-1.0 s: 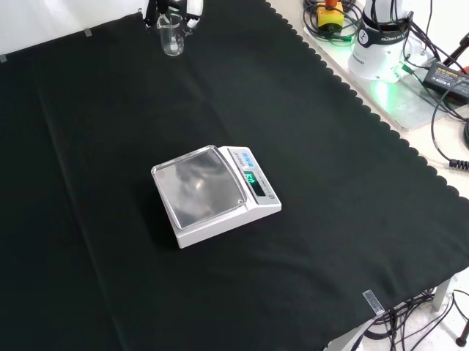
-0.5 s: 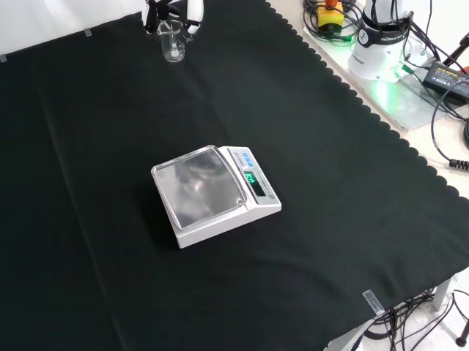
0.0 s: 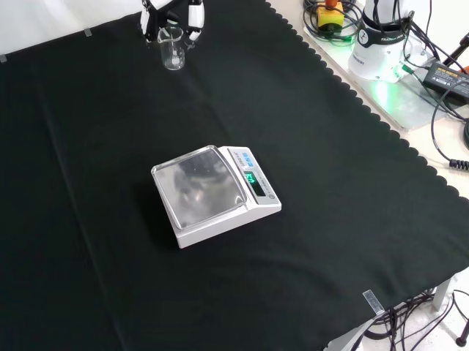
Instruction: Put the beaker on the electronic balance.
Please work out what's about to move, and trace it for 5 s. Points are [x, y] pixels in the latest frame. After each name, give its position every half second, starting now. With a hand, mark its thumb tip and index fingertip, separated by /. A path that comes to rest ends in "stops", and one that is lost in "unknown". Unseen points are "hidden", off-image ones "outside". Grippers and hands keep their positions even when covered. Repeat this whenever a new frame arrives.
clear glass beaker: [172, 48] [173, 77] [174, 106] [177, 134] [192, 159] [197, 168] [199, 171] [199, 173] stops
robot hand: [186, 45]/[158, 44] [188, 73]/[159, 74] [189, 101]/[160, 104] [193, 128]/[163, 134] [207, 154]/[177, 163] [213, 163]/[183, 174] [214, 166]/[184, 176] [215, 168]/[185, 177] [218, 171]/[185, 179] [224, 174]/[181, 182] [226, 169]/[171, 176]

